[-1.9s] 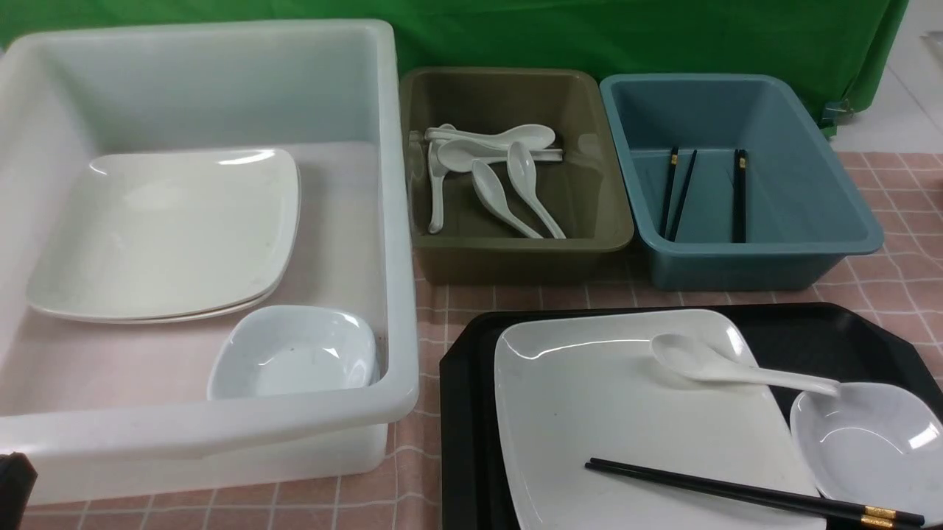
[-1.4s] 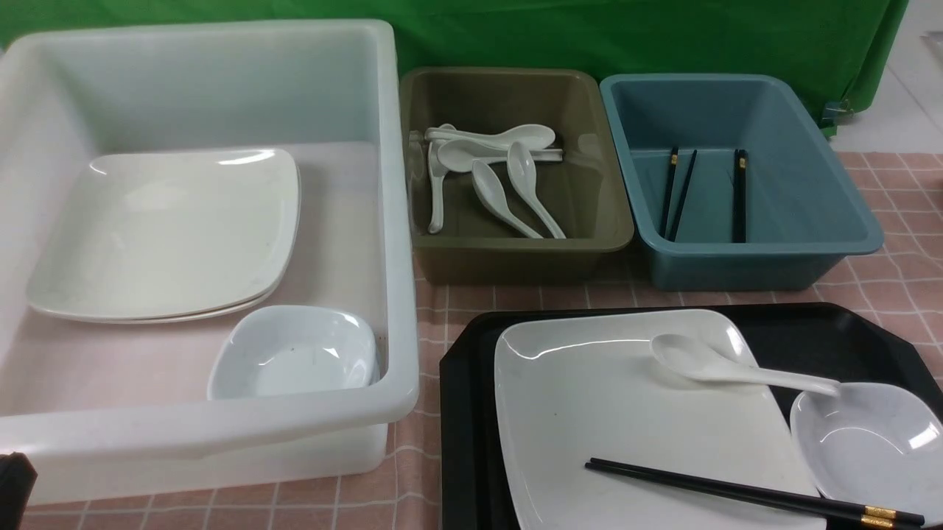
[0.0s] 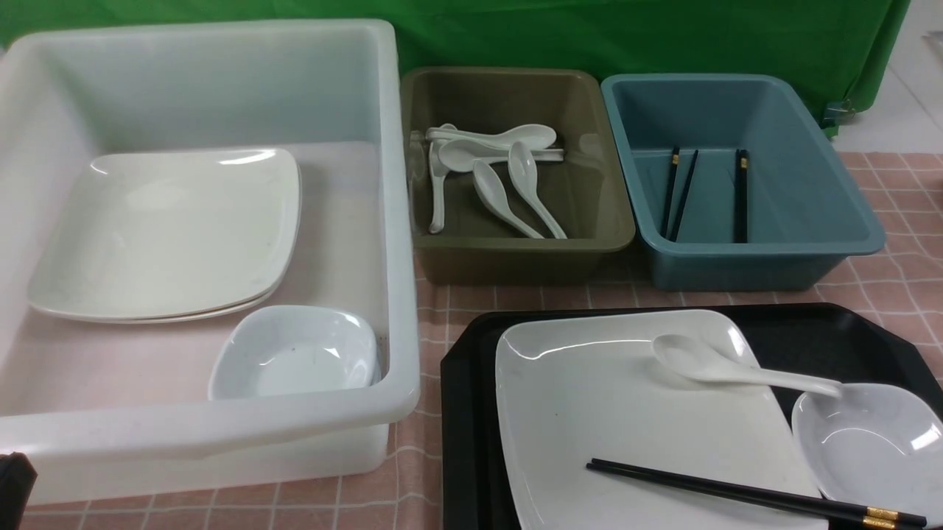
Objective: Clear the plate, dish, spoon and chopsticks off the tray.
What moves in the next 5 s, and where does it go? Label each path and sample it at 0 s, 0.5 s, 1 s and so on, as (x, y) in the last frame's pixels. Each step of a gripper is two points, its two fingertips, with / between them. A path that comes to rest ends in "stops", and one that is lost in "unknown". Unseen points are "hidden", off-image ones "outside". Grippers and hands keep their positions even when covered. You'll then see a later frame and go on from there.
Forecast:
black chopsticks: (756, 493) (756, 493) (756, 493) (758, 491) (763, 487) (756, 397) (742, 199) (778, 85) (703, 155) (672, 193) (672, 193)
robot's right gripper: outside outside (800, 503)/(831, 461) (772, 519)/(788, 467) (772, 522)/(780, 483) (778, 485)/(784, 466) (731, 141)/(752, 129) (757, 85)/(774, 88) (726, 131)/(764, 135) (876, 224)/(880, 223) (773, 386)/(811, 346)

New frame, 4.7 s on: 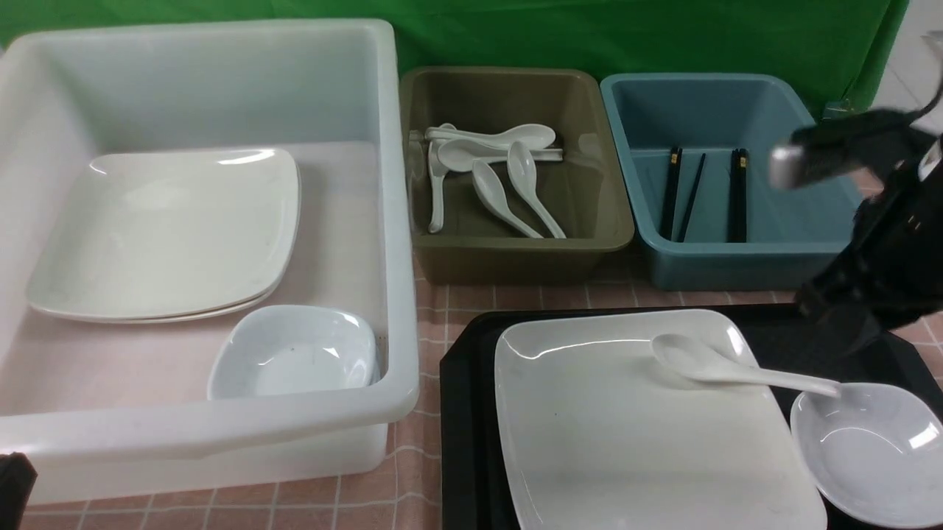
white soup spoon: (732, 367) (732, 367) (736, 360) (741, 326) (721, 256) (564, 66) (550, 183) stops
small white dish: (872, 452) (872, 452) (873, 452) (875, 455) (877, 456) (877, 456) (877, 456) (877, 456) (877, 456) (879, 455) (893, 449)
white square plate: (651, 431) (651, 431) (651, 431) (651, 431) (651, 431) (651, 431) (651, 431) (651, 431) (651, 431) (655, 432) (672, 434)
robot's right gripper: (835, 328)/(846, 324) (783, 392)/(816, 346) (782, 384)/(797, 359) (781, 394)/(791, 376) (770, 305)/(777, 298) (567, 133)/(576, 132) (559, 175)/(593, 172) (791, 217)/(795, 216) outside outside/(914, 495) (876, 519)/(884, 500)

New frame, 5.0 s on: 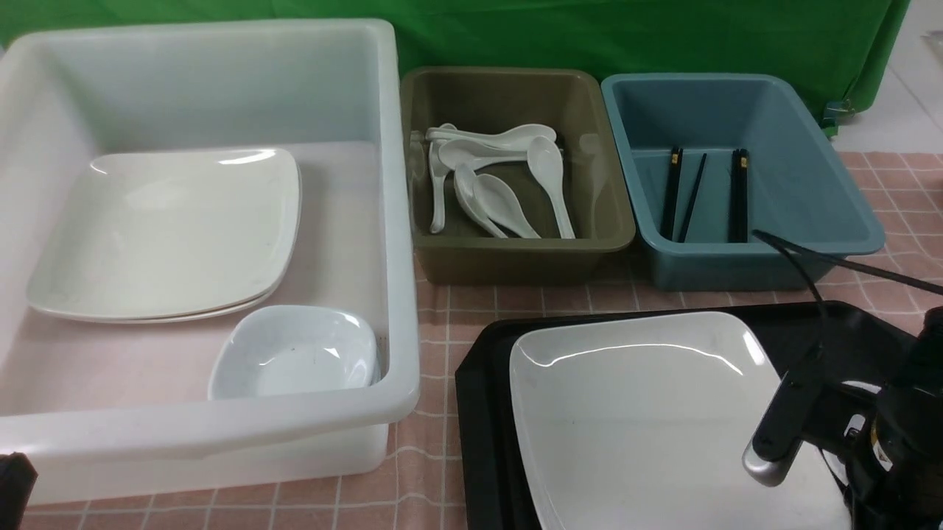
small white dish: (893, 449) (620, 332) (346, 215) (291, 285) (292, 339) (292, 350) stops
robot's left gripper: (16, 467)/(18, 467) (16, 467)/(18, 467) (16, 467)/(18, 467) (16, 467)/(18, 467) (16, 467)/(18, 467) (16, 467)/(18, 467) (16, 467)/(18, 467) (16, 467)/(18, 467) (17, 458)/(19, 457) outside (239, 336)/(241, 336)
robot's right gripper: (876, 519)/(884, 500) (857, 374)/(864, 366) (373, 191)/(378, 181) (303, 334)/(302, 324) (306, 368)/(303, 327) (334, 355)/(334, 300) (457, 102)/(460, 97) (884, 240)/(888, 235) (931, 437)/(936, 435) (877, 479)/(880, 478) (872, 483)/(876, 482)

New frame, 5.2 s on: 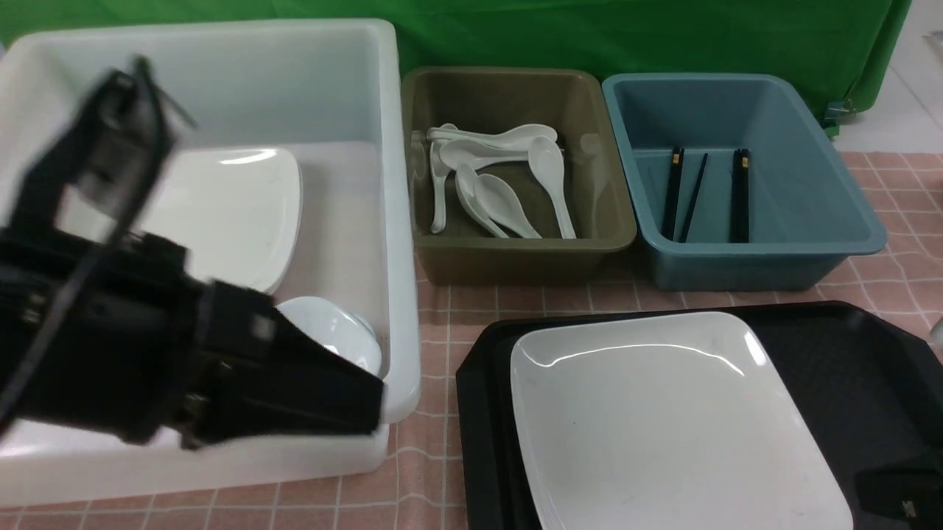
white square plate: (672, 434) (672, 434) (687, 431) (715, 426) (707, 440) (708, 434) (692, 337) (423, 125) (188, 47) (154, 122) (125, 189)
robot's left gripper: (344, 388)/(346, 387) outside outside outside (565, 509)/(578, 507) (580, 439)/(584, 438) (572, 329)/(577, 328) outside outside outside outside
robot's right gripper: (872, 483)/(876, 482) (872, 482)/(876, 481) (872, 481)/(876, 480) (871, 480)/(877, 479) (871, 476)/(878, 475) (936, 405)/outside (940, 403)/outside (940, 403)/outside (903, 425)/(918, 421) (898, 433)/(918, 428) (894, 434)/(918, 428)

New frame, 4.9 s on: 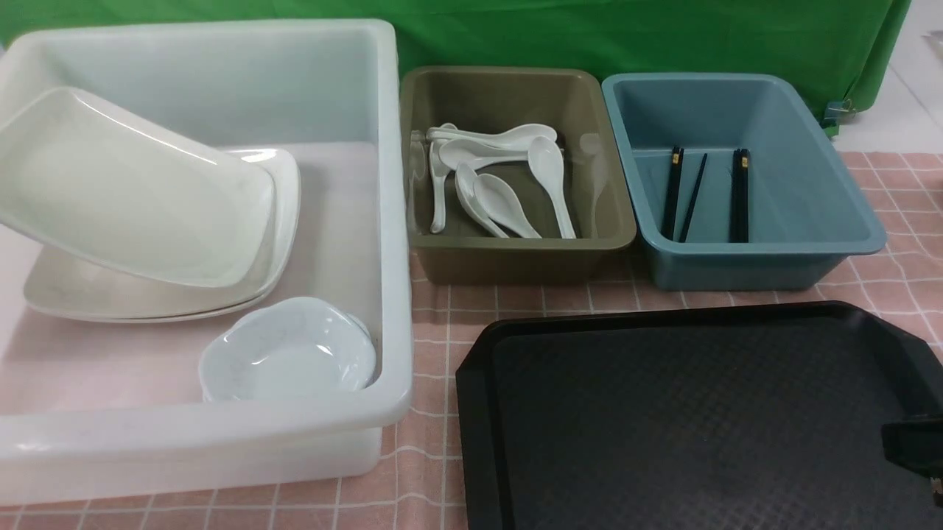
white square plate: (125, 187) (139, 209) (161, 228) stops
robot's left gripper: outside outside/(12, 186) outside/(15, 142) (238, 133)/(238, 133) (256, 145)/(257, 145) (268, 153)/(268, 152) (270, 200)/(271, 200) (235, 240)/(236, 240) (216, 241)/(218, 241) stops
robot's right gripper: (895, 434)/(919, 428) (889, 433)/(913, 427) outside outside outside outside outside outside outside outside outside

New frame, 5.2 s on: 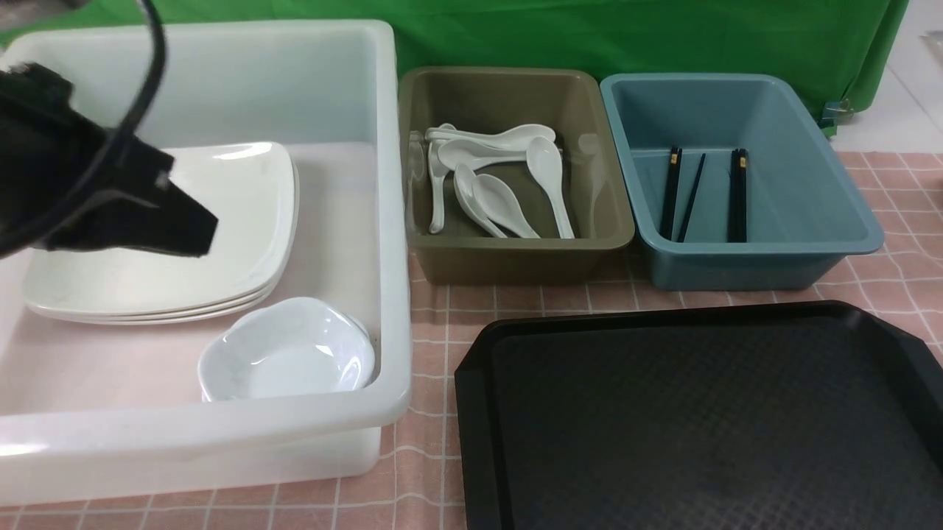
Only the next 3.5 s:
robot's left gripper: (198, 230)/(199, 230) (9, 209)/(10, 210) (4, 290)/(5, 290) (12, 357)/(14, 357) outside (12, 467)/(14, 467) stops

